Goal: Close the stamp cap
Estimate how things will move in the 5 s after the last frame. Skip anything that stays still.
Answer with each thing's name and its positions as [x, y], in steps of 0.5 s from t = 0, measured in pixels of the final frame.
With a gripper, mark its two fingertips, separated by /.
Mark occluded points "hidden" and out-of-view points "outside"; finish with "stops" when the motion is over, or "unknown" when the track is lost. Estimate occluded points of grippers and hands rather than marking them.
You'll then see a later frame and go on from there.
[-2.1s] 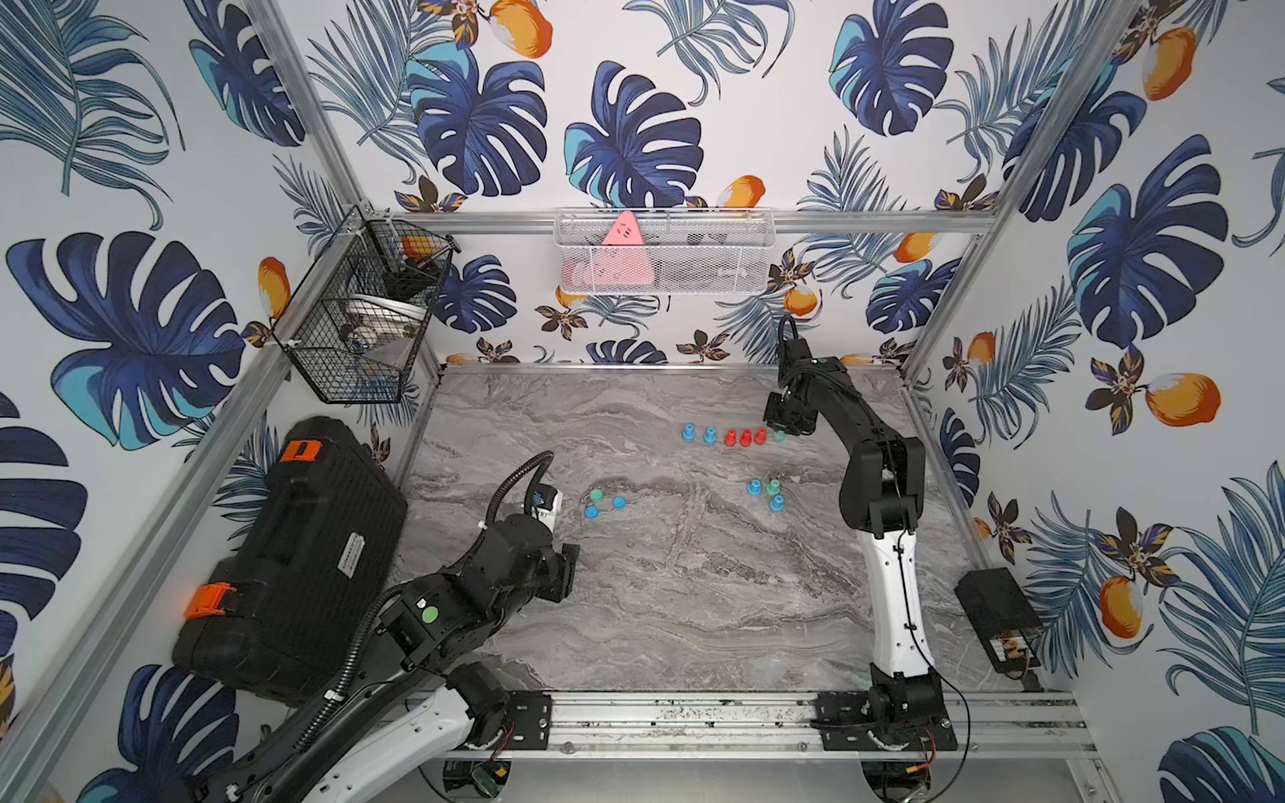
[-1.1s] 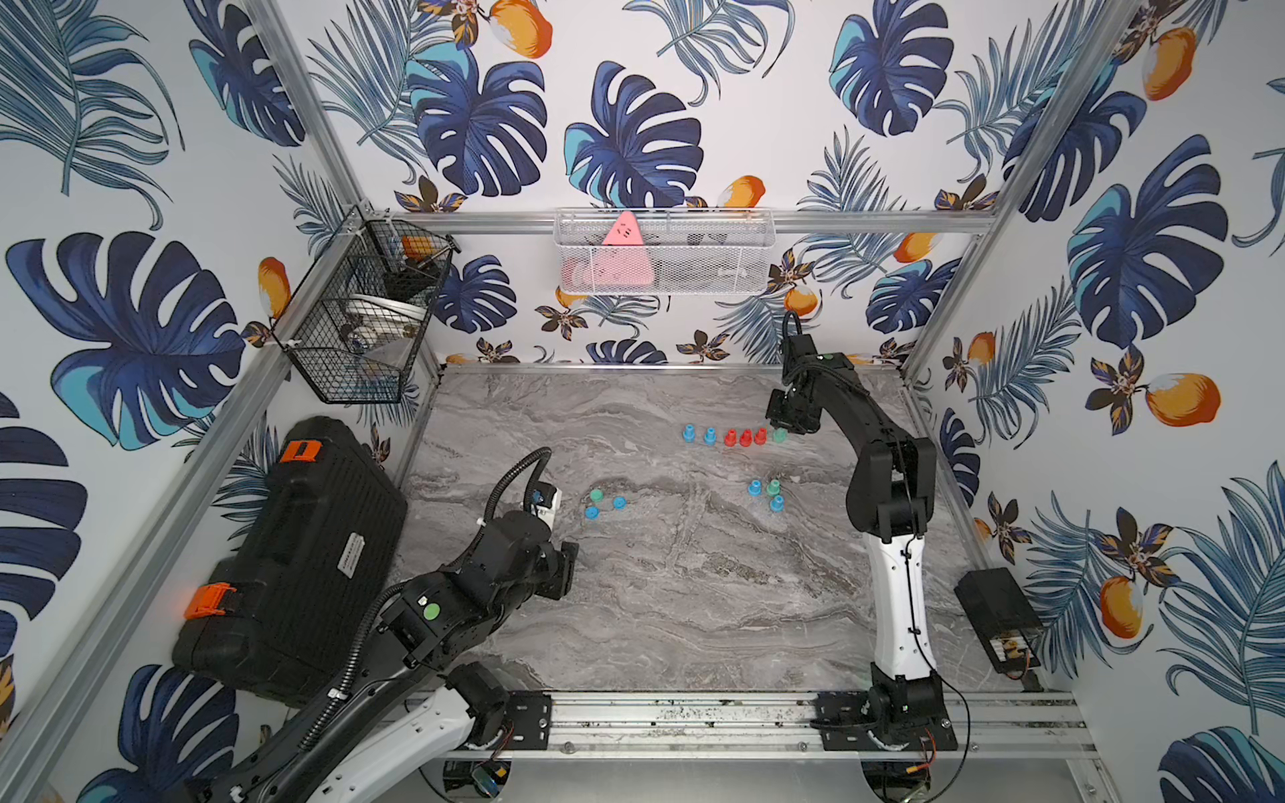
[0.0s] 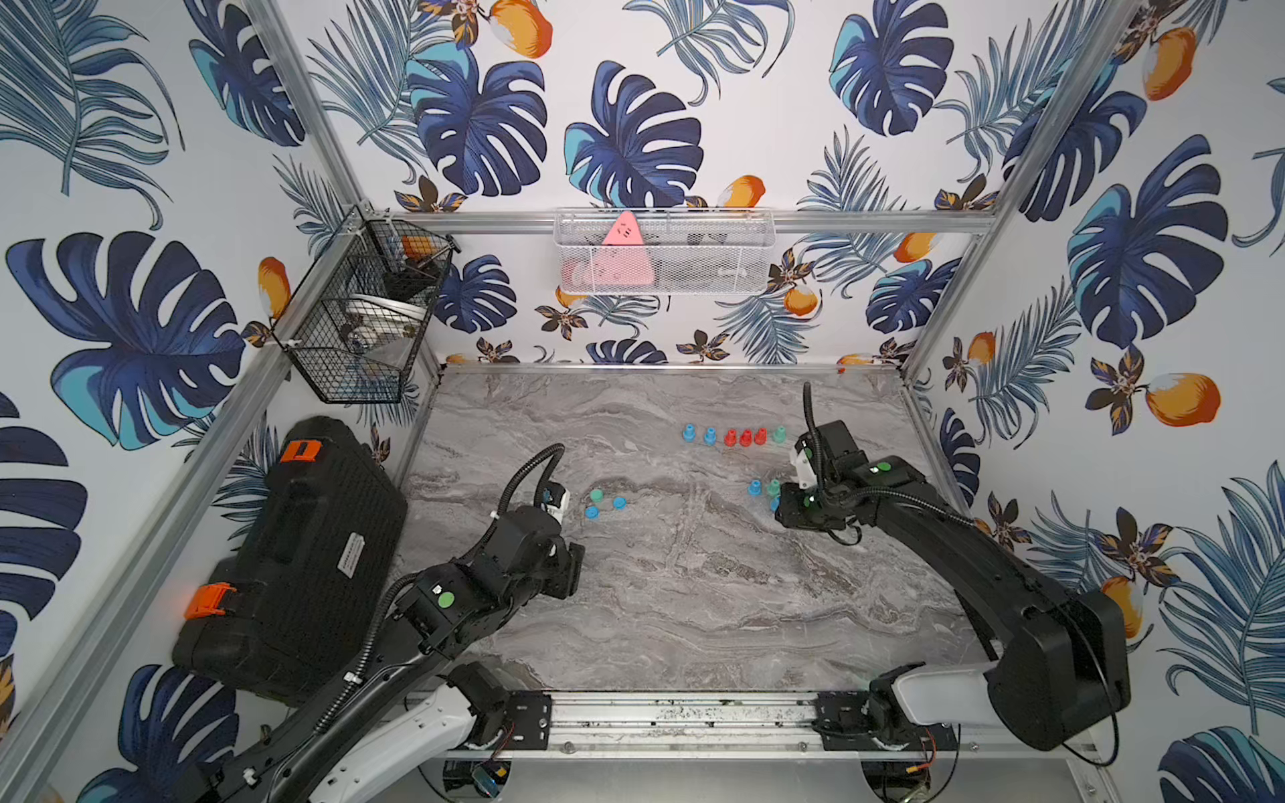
robot's left gripper: [547, 541]/[583, 551] [552, 543]/[584, 552] [570, 538]/[601, 548] [588, 515]/[617, 515] [590, 500]/[615, 497] [594, 490]/[616, 487] [595, 494]/[616, 490] [599, 492]/[619, 489] [608, 490]/[624, 488] [635, 490]/[645, 489] [671, 500]/[681, 501]
robot's right gripper: [776, 516]/[790, 518] [793, 541]/[808, 543] stops

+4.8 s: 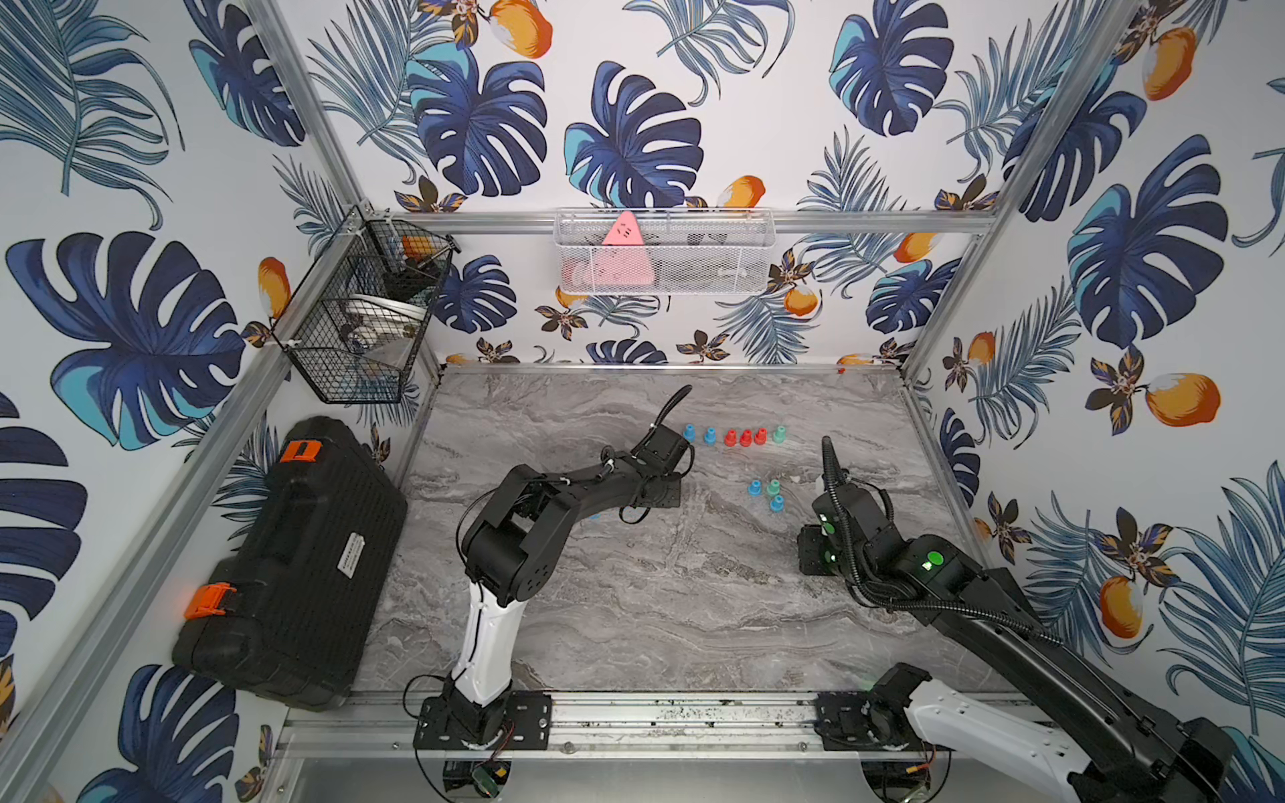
robot's left gripper: [656, 495]/[666, 496] [693, 508]/[703, 510] [690, 514]/[704, 517] [693, 493]/[710, 496] [686, 498]/[703, 501] [637, 501]/[658, 506] [560, 524]/[584, 529] [548, 534]/[573, 539] stops
robot's right gripper: [799, 539]/[815, 540] [801, 539]/[818, 539] [802, 538]/[819, 539] [802, 538]/[819, 539] [802, 538]/[819, 539] [802, 538]/[819, 539] [804, 537]/[822, 539] [807, 524]/[824, 527] [785, 482]/[802, 485] [773, 483]/[789, 486] [768, 479]/[782, 482]

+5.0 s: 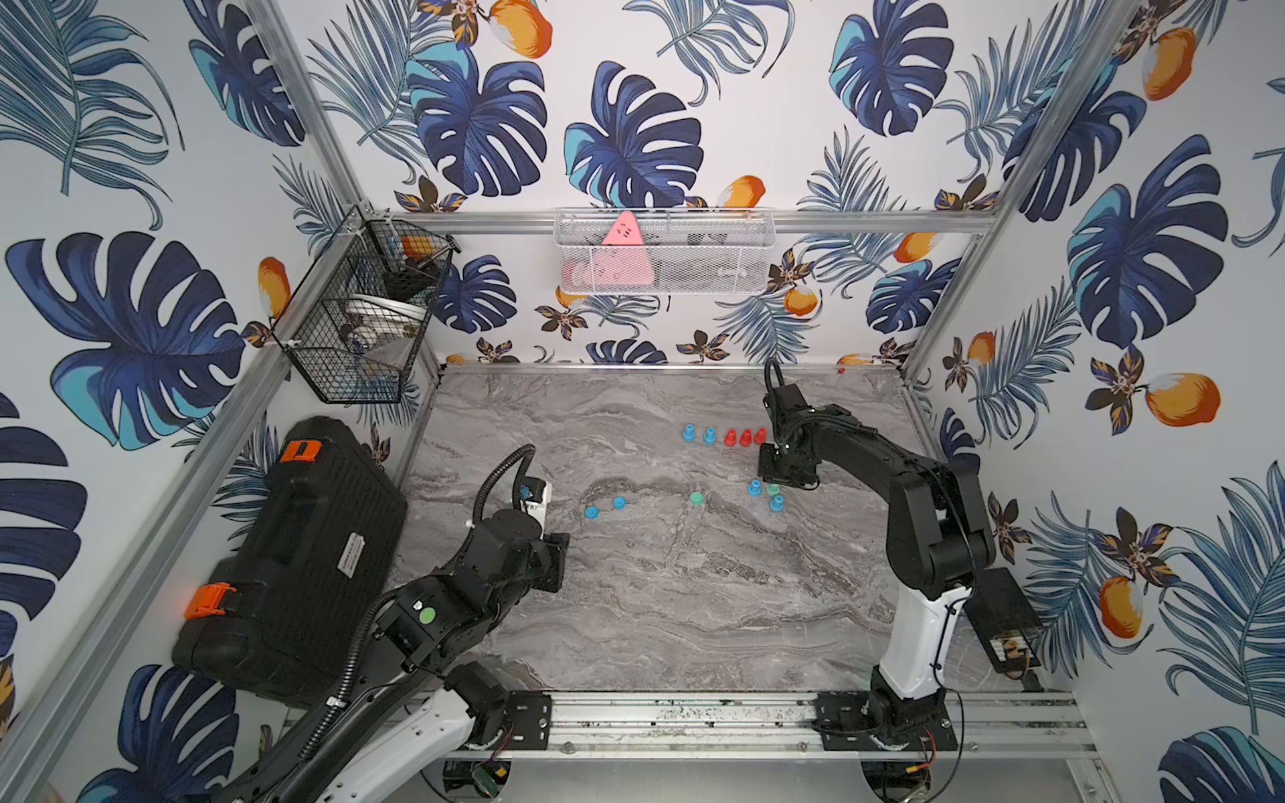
small green stamp cap: [695, 498] [695, 498] [695, 498] [695, 498] [695, 498] [695, 498] [695, 498] [695, 498] [695, 498] [695, 498] [717, 481]
small green stamp: [775, 486] [775, 486] [775, 486] [772, 479] [747, 474] [699, 490] [696, 492] [695, 494] [695, 495] [695, 496] [717, 478]
robot's right gripper: [768, 479]/[782, 482] [769, 481]/[782, 483] [768, 485]/[780, 486] [770, 481]/[778, 482] [735, 459]/[743, 459] [695, 486]/[703, 485] [693, 490]/[701, 489] [693, 492]/[700, 491] [692, 492]/[700, 491] [693, 495]/[701, 494] [710, 473]/[718, 472]

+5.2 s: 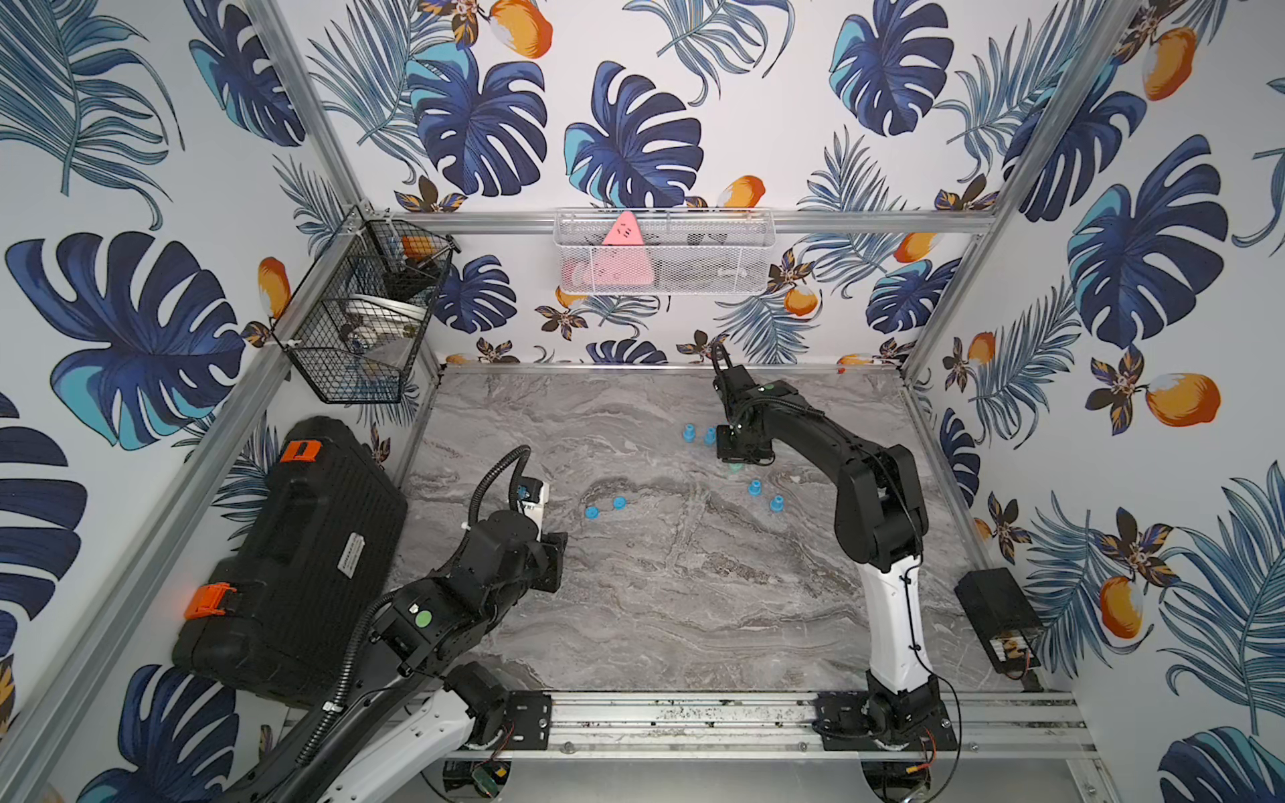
small green stamp cap: [735, 468] [793, 454] [801, 448] [801, 448] [801, 439] [801, 438] hidden hidden [801, 438] stops
small green stamp: [735, 464] [793, 450] [801, 444] [801, 444] [801, 435] [801, 434] hidden hidden [801, 434] stops
robot's left gripper: [542, 532]/[567, 537] [542, 532]/[567, 537] [543, 532]/[567, 537] [544, 533]/[568, 537] [544, 533]/[568, 537] [543, 533]/[568, 537] [543, 532]/[567, 537] [545, 534]/[570, 538] [552, 538]/[576, 543] [568, 542]/[591, 547] [600, 520]/[621, 520]
robot's right gripper: [733, 458]/[741, 458] [790, 445]/[798, 447] [798, 440]/[806, 442] [801, 442]/[809, 444] [798, 431]/[806, 434] [795, 426]/[809, 430] [790, 435]/[805, 439] [788, 491]/[805, 494] [799, 542]/[817, 545] stops

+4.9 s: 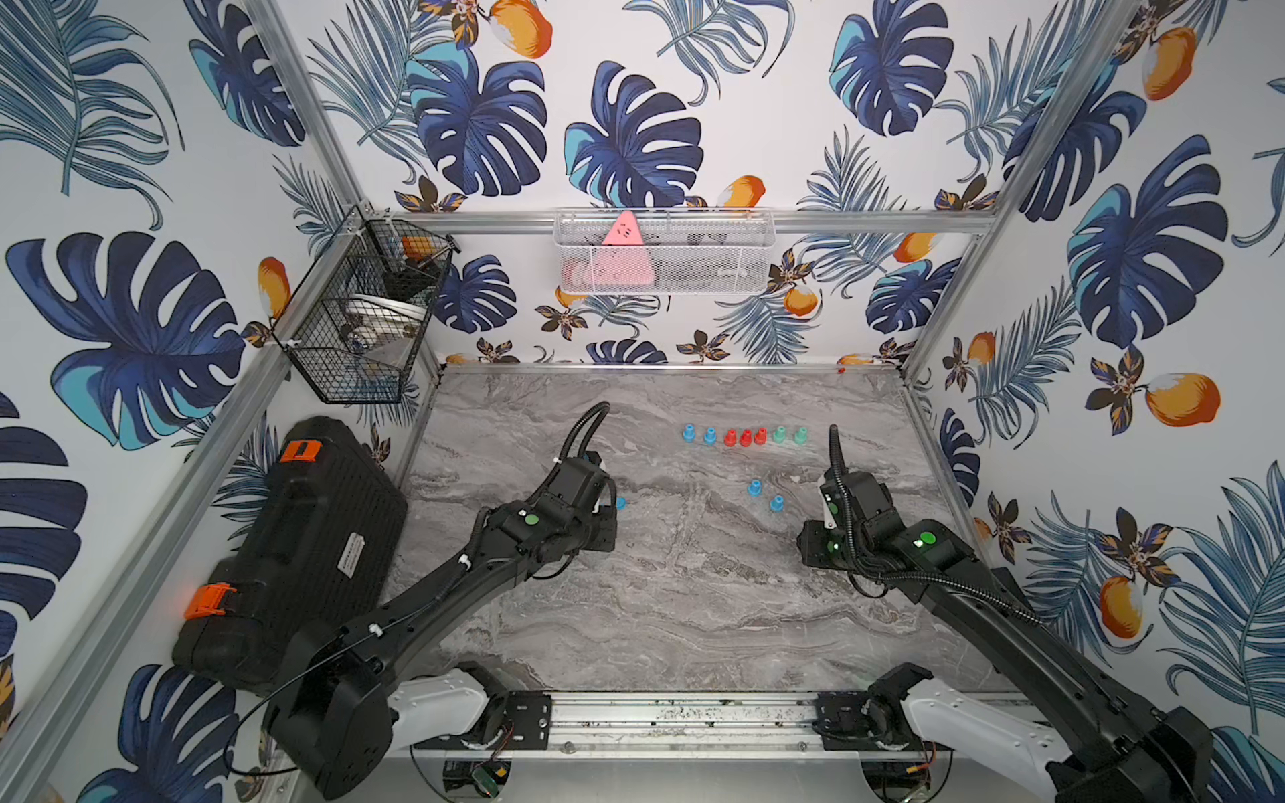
robot's left gripper: [594, 523]/[616, 524] [597, 513]/[617, 511] [591, 510]/[610, 507] [590, 507]/[608, 504] [597, 516]/[615, 513] [614, 524]/[633, 523] [655, 532]/[674, 533] [675, 532]/[693, 534] [678, 520]/[697, 523] [675, 519]/[694, 523] [672, 534]/[690, 538]

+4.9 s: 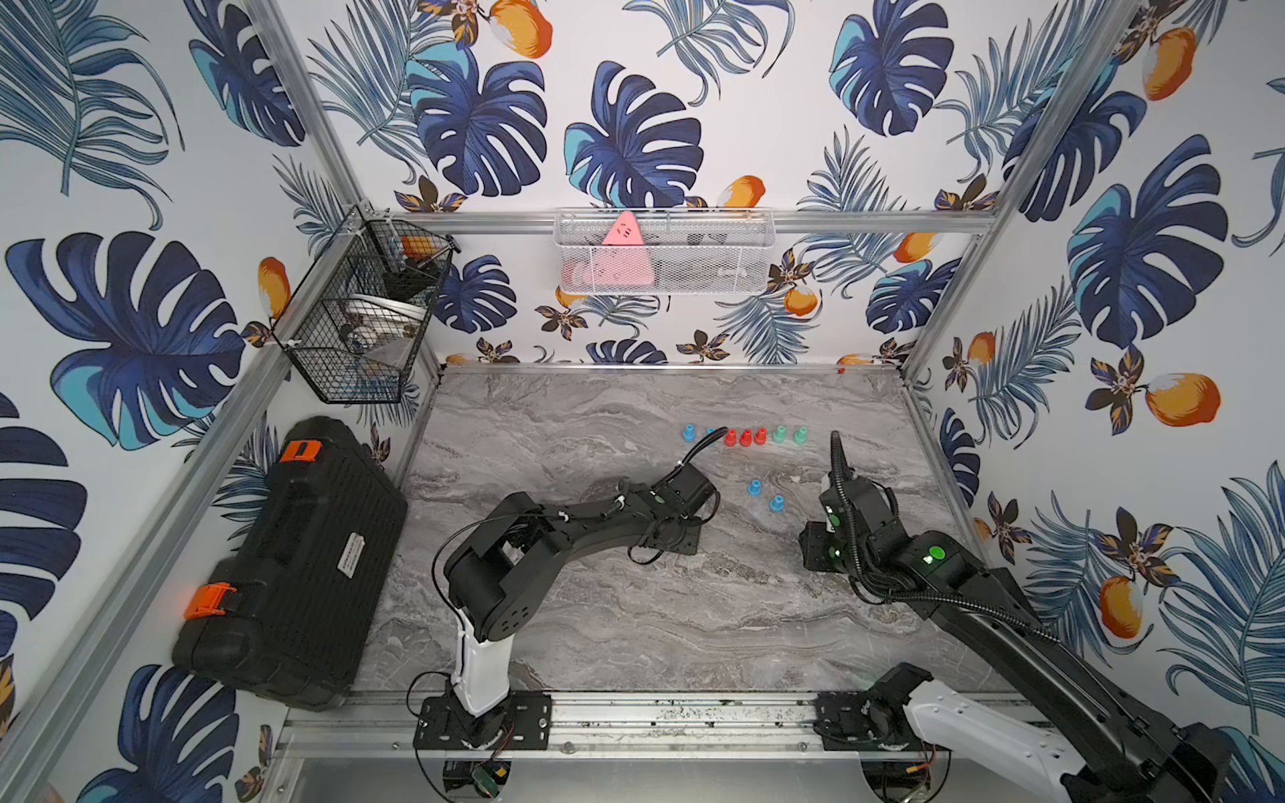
small blue stamp: [755, 488] [755, 488] [755, 488] [755, 488] [755, 488] [755, 488] [755, 488] [755, 488] [755, 488] [714, 506] [675, 529]
robot's left gripper: [671, 535]/[689, 539] [672, 524]/[691, 528] [619, 512]/[642, 518] [555, 543]/[580, 549] stops
robot's right gripper: [800, 538]/[821, 540] [801, 538]/[822, 540] [802, 538]/[822, 540] [797, 542]/[818, 544] [786, 508]/[805, 512] [774, 478]/[792, 482] [759, 480]/[775, 483] [748, 482]/[763, 484] [751, 484]/[758, 485] [694, 497]/[702, 496] [664, 527]/[671, 525]

